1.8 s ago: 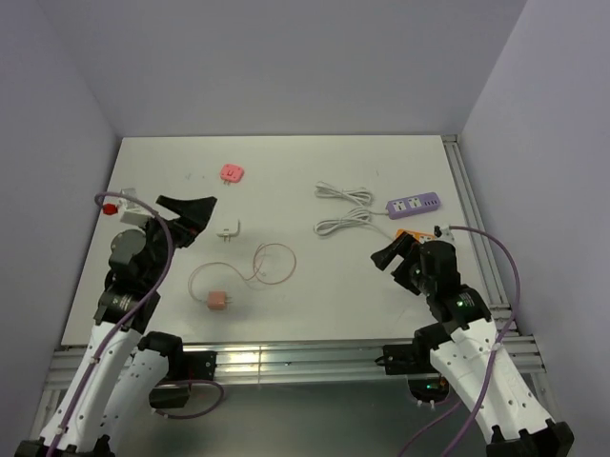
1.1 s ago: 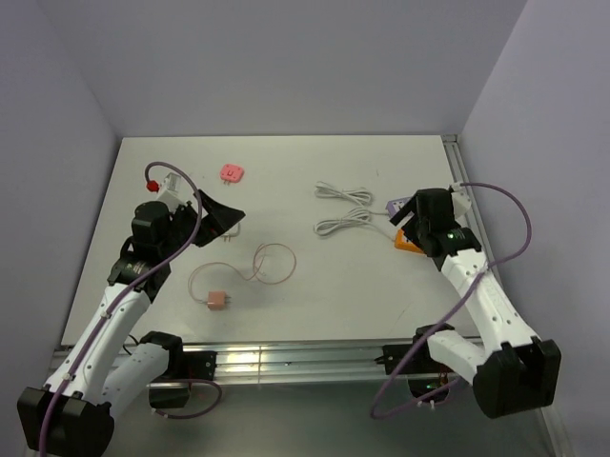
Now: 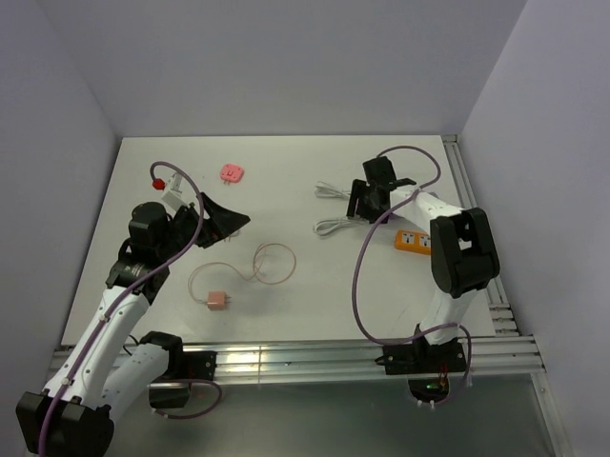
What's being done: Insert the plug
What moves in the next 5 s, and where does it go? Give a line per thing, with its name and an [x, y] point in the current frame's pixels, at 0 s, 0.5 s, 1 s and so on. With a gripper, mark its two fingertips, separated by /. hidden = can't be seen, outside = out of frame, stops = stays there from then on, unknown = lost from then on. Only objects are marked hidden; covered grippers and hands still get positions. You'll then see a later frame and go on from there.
orange power strip: [423, 244] [412, 243] [394, 245] [388, 246] stops
bundled white cord of orange strip: [343, 223] [332, 223] [313, 229] [306, 231] stops
robot's left gripper: [232, 225]/[248, 217] [231, 226]/[246, 218] [224, 229]/[242, 219] [213, 223]/[234, 208] [211, 220]/[238, 206] [210, 224]/[236, 212] [212, 232]/[239, 225] [212, 228]/[239, 221] [207, 226]/[233, 217] [197, 257]/[219, 236] [201, 303]/[217, 278]
robot's right gripper: [349, 217]/[369, 221] [333, 219]/[351, 222] [303, 225]/[324, 227] [311, 193]/[340, 195] [333, 230]/[361, 233] [338, 236]/[366, 239] [339, 239]/[366, 241] stops

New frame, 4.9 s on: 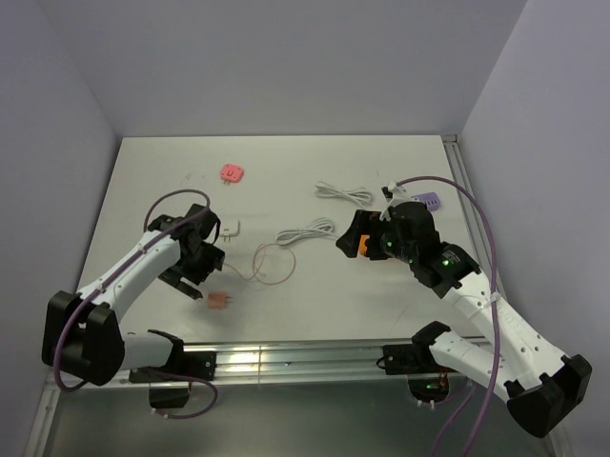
white plug adapter: [228, 229] [228, 229] [228, 229] [228, 229] [228, 229] [228, 229] [228, 229] [228, 229] hidden [298, 239] [309, 246]
robot's left gripper: [201, 296]/[218, 271] [205, 311]/[217, 285] [206, 313]/[217, 289] [198, 287]/[212, 262] [207, 235]/[237, 226] [209, 228]/[239, 225] [215, 225]/[238, 223] [217, 227]/[237, 225] [224, 214]/[246, 213] [281, 223]/[300, 239] [297, 236]/[315, 256]
robot's right gripper: [338, 242]/[364, 242] [339, 242]/[365, 242] [339, 242]/[365, 242] [339, 244]/[365, 244] [338, 245]/[364, 245] [339, 245]/[365, 245] [338, 245]/[364, 245] [338, 245]/[364, 245] [337, 246]/[361, 246] [325, 230]/[339, 231] [314, 228]/[328, 229]

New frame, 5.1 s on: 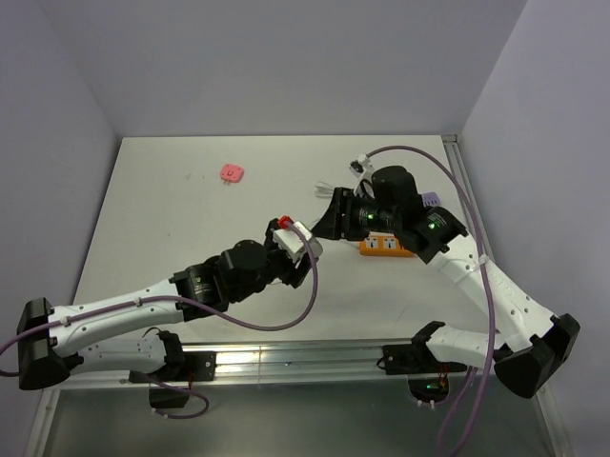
white plug adapter: [312, 248] [315, 249] [316, 253] [319, 254] [321, 253] [320, 252] [316, 251] [342, 229] hidden hidden [381, 217]
robot's left gripper: [299, 236]/[317, 257] [302, 239]/[319, 260] [303, 242]/[319, 264] [303, 245]/[319, 268] [300, 245]/[316, 267] [298, 245]/[314, 267] [294, 242]/[314, 267] [242, 209]/[279, 221] [260, 213]/[291, 214] [273, 212]/[301, 212] [293, 222]/[317, 220]
robot's right gripper: [311, 232]/[325, 233] [308, 246]/[320, 245] [304, 253]/[315, 251] [305, 256]/[312, 254] [309, 256]/[313, 255] [308, 256]/[312, 255] [307, 253]/[311, 252] [337, 232]/[342, 230] [381, 199]/[386, 195] [384, 209]/[387, 204] [382, 216]/[384, 212]

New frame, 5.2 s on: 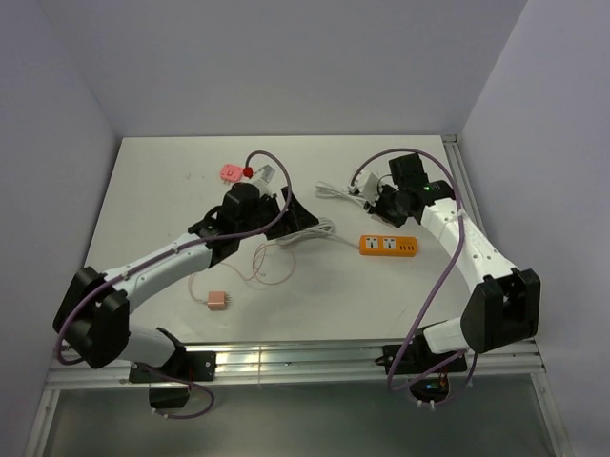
white plug adapter: [381, 217] [377, 214] [374, 215] [371, 219] [363, 231] [360, 237] [360, 238] [360, 232] [358, 234] stops
orange power strip: [388, 246] [388, 246] [388, 246] [383, 247] [375, 251] stops
bundled white cord of orange strip: [306, 231] [306, 231] [306, 231] [303, 227] [299, 221] stops
robot's left gripper: [296, 227]/[317, 221] [321, 240]/[339, 229] [318, 246]/[335, 232] [324, 235]/[328, 231] [317, 233]/[317, 233] stops
robot's right gripper: [385, 219]/[387, 214] [380, 213]/[382, 208] [377, 218]/[379, 213] [374, 223]/[376, 218] [368, 234]/[369, 229] [361, 240]/[362, 236] [364, 240]/[365, 235] [362, 234]/[362, 229] [360, 236]/[361, 231] stops

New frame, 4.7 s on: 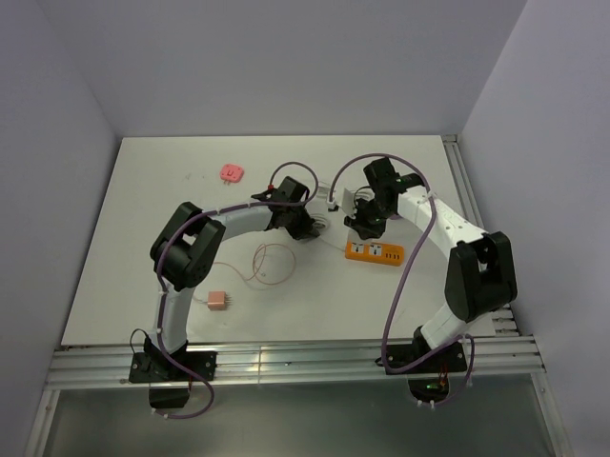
robot's left gripper: [316, 234]/[316, 234] [316, 234]/[316, 234] [316, 234]/[316, 234] [316, 234]/[316, 234] [316, 234]/[316, 234] [308, 238]/[323, 227] [302, 237]/[325, 221] [275, 230]/[299, 216] [210, 284]/[233, 262] [203, 307]/[220, 285] [207, 308]/[222, 288]
robot's right gripper: [362, 238]/[362, 233] [360, 240]/[361, 235] [359, 239]/[360, 235] [361, 240]/[362, 235] [358, 251]/[364, 223] [355, 209]/[370, 181] [350, 201]/[378, 181] [348, 215]/[375, 207] [333, 238]/[352, 237] [339, 242]/[358, 237] [341, 244]/[361, 239]

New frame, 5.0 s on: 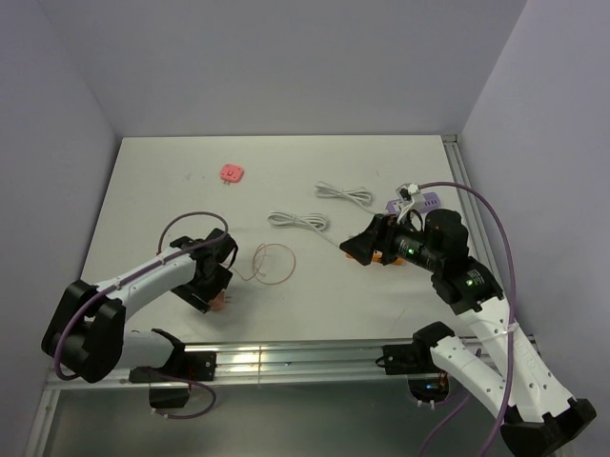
salmon charger plug: [217, 301] [217, 284] [225, 253] [246, 256] [257, 261] [258, 259] [260, 258] [261, 259] [258, 260] [256, 255] [257, 253]
thin pink cable: [246, 269] [250, 264] [256, 249] [270, 253] [278, 259] [278, 259] [280, 261] stops
robot's left gripper: [207, 308]/[222, 288] [210, 299]/[218, 289] [210, 249]/[221, 240] [234, 244]/[247, 243] [248, 250]/[261, 255] [249, 247]/[262, 252] [253, 244]/[265, 251] [255, 245]/[267, 252] [251, 248]/[263, 254] [234, 241]/[255, 248] [246, 242]/[263, 250]
robot's right gripper: [341, 244]/[361, 239] [340, 244]/[360, 240] [328, 249]/[346, 243] [292, 232]/[304, 226] [260, 251]/[276, 244] [259, 248]/[273, 245] [251, 244]/[265, 240] [252, 251]/[265, 246] [250, 254]/[258, 251] [246, 247]/[253, 245] [246, 245]/[253, 243]

